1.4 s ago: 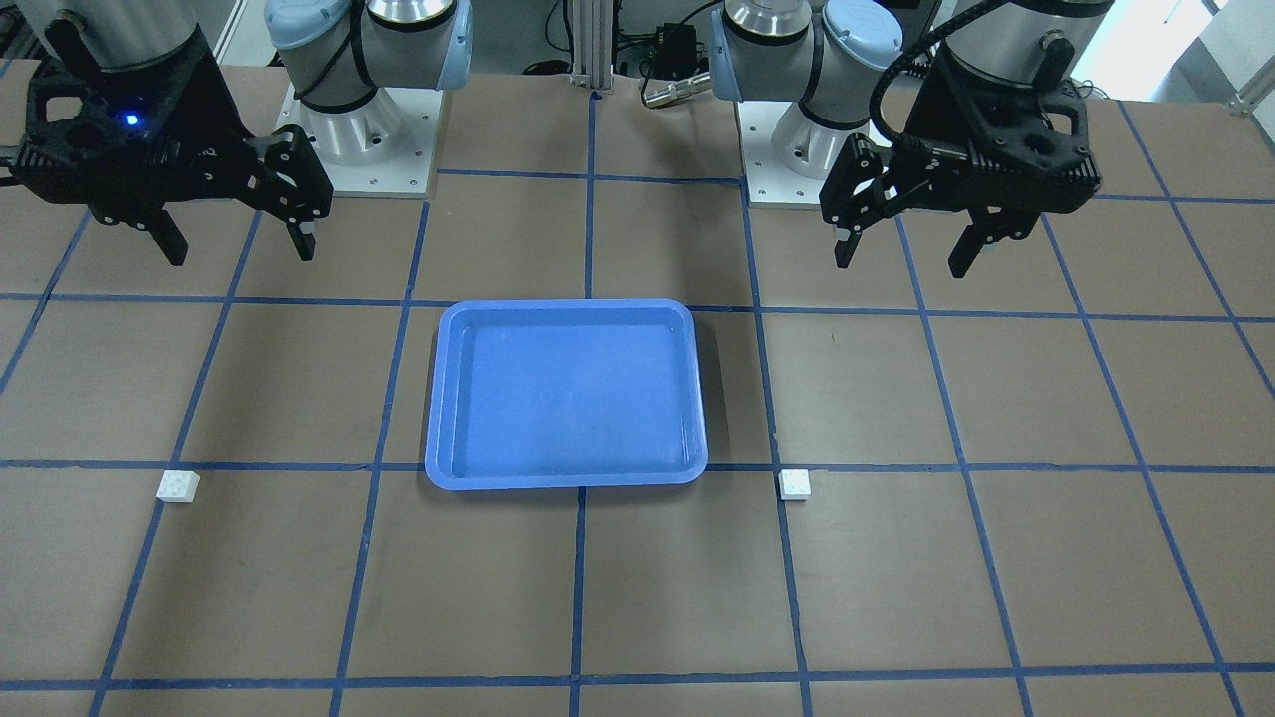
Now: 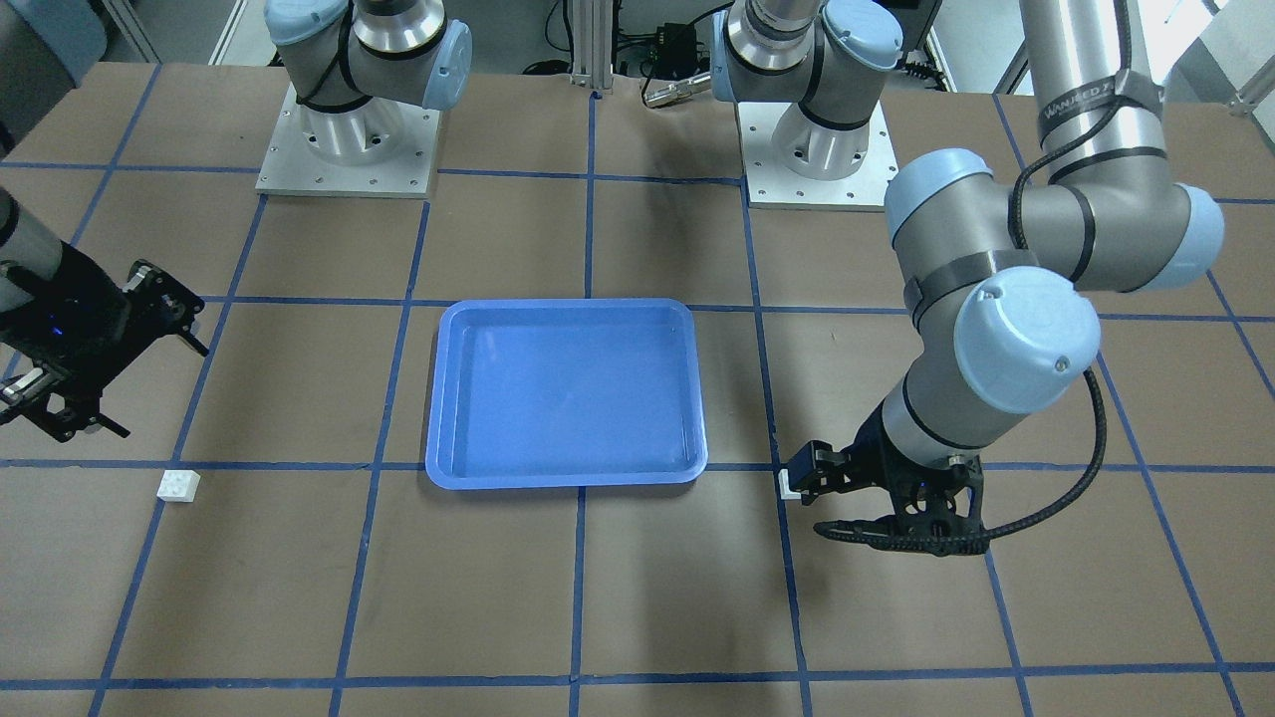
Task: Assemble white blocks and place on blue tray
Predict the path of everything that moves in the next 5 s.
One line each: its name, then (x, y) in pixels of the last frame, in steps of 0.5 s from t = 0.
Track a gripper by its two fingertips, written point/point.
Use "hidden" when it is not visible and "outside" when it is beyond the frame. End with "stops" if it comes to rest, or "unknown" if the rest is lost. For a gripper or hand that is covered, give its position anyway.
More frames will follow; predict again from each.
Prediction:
small white block: (179, 486) (179, 486) (179, 486) (179, 486) (179, 486) (179, 486) (191, 476) (265, 451) (398, 413) (502, 386) (518, 393)
small white block: (795, 484) (795, 484) (795, 484) (795, 484) hidden hidden hidden hidden hidden (574, 402) (574, 402)
robot's left gripper: (889, 500)/(805, 495) (850, 503)/(777, 498) (830, 490)/(766, 486) (804, 481)/(777, 481) (778, 462)/(751, 463) (645, 410)/(618, 412) (592, 395)/(566, 397) (598, 398)/(553, 401) (652, 409)/(582, 408) (650, 407)/(622, 406) (626, 405)/(625, 405)
robot's right gripper: (201, 354)/(126, 426) (134, 403)/(86, 480) (144, 432)/(111, 504) (167, 440)/(139, 511) (185, 448)/(159, 515) (189, 470)/(177, 501) (185, 471)/(174, 499) (267, 424)/(260, 453) (407, 372)/(405, 399) (520, 378)/(521, 403) (550, 388)/(551, 411)

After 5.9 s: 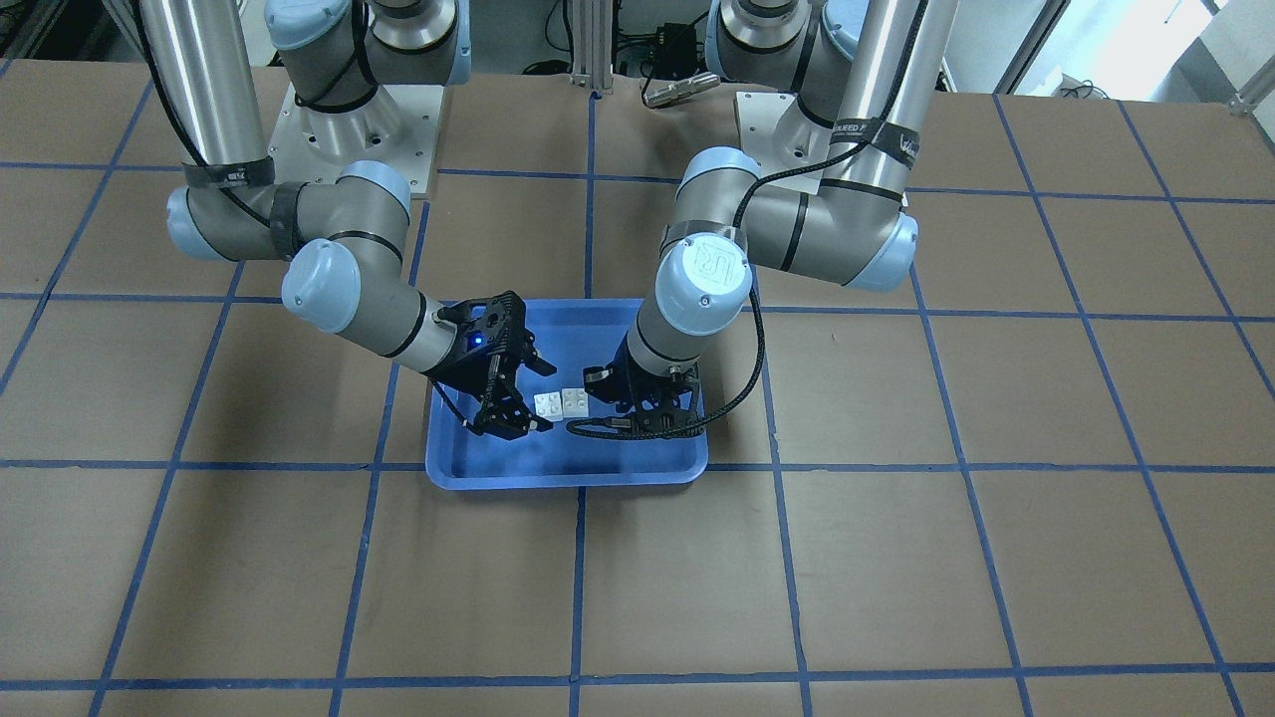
robot's left gripper: (618, 406)/(617, 406) (615, 405)/(614, 405) (596, 399)/(596, 399) (591, 399)/(591, 399) (587, 397)/(587, 397) (586, 397)/(585, 397) (584, 401)/(583, 401) (624, 419)/(616, 419) (776, 410)/(739, 408) (900, 338)/(809, 337) (936, 286)/(839, 285)
robot's right gripper: (552, 377)/(549, 421) (538, 382)/(528, 445) (482, 399)/(452, 474) (385, 393)/(312, 468) (328, 333)/(215, 380) (317, 287)/(192, 297) (326, 245)/(207, 249) (328, 235)/(213, 232) stops

